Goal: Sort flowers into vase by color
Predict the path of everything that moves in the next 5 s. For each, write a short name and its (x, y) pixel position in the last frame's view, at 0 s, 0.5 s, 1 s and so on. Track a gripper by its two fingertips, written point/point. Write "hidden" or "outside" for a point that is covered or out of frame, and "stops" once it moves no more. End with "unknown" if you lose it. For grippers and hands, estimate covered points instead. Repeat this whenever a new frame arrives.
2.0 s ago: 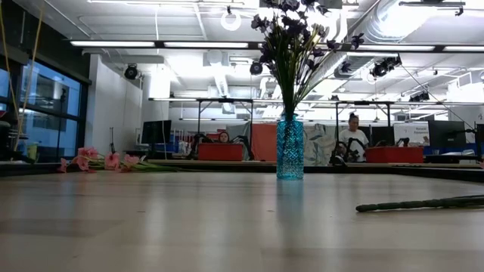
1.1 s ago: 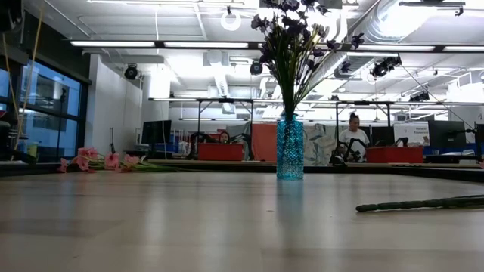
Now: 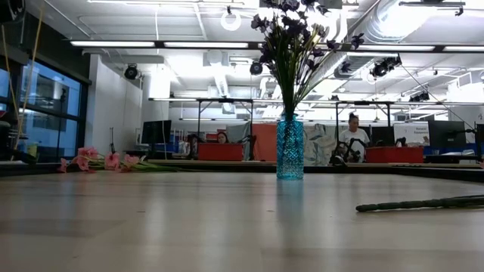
pink flower bunch: (439, 203) (439, 203) (439, 203) (439, 203) (439, 203) (439, 203) (439, 203) (440, 201) (427, 186) (360, 124) (292, 62)
robot's left gripper: outside outside outside outside (94, 10)/outside (125, 32)/(128, 22) (127, 35)/(131, 25) (126, 35)/(130, 24) (126, 35)/(130, 24) (124, 34)/(127, 22) (115, 4)/outside
robot's right gripper: outside outside outside outside outside (375, 40)/(396, 76) outside (475, 182)/outside (477, 208)/outside outside outside

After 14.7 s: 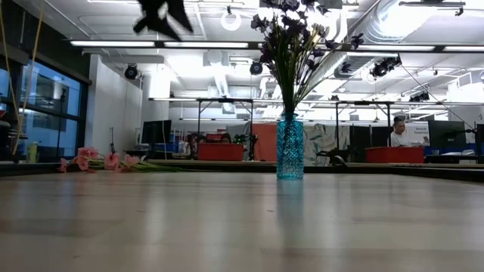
pink flower bunch: (117, 163) (117, 163) (117, 163) (117, 163) (118, 165) (122, 168) (128, 170) (134, 172) stops
robot's left gripper: (183, 41)/(193, 33) (176, 118)/(185, 118) (169, 148)/(169, 148) (155, 156)/(155, 156) (152, 173)/(152, 173) (174, 174)/(174, 174) (178, 177)/(178, 177) (203, 115)/(203, 115) outside outside outside
robot's right gripper: outside outside outside outside outside outside outside outside outside outside/(276, 30) (197, 154)/(205, 163)

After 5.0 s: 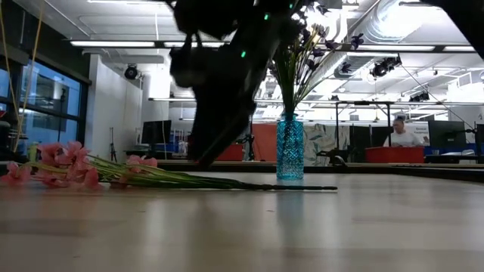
pink flower bunch: (136, 173) (145, 173) (154, 173) (162, 147) (170, 121) (178, 95) hidden hidden hidden hidden hidden
robot's right gripper: (197, 154)/(205, 163) (201, 171)/(207, 166) (197, 165)/(208, 166) (185, 190)/(200, 188) (206, 165)/(207, 166) (240, 100)/(240, 100) outside outside outside outside outside

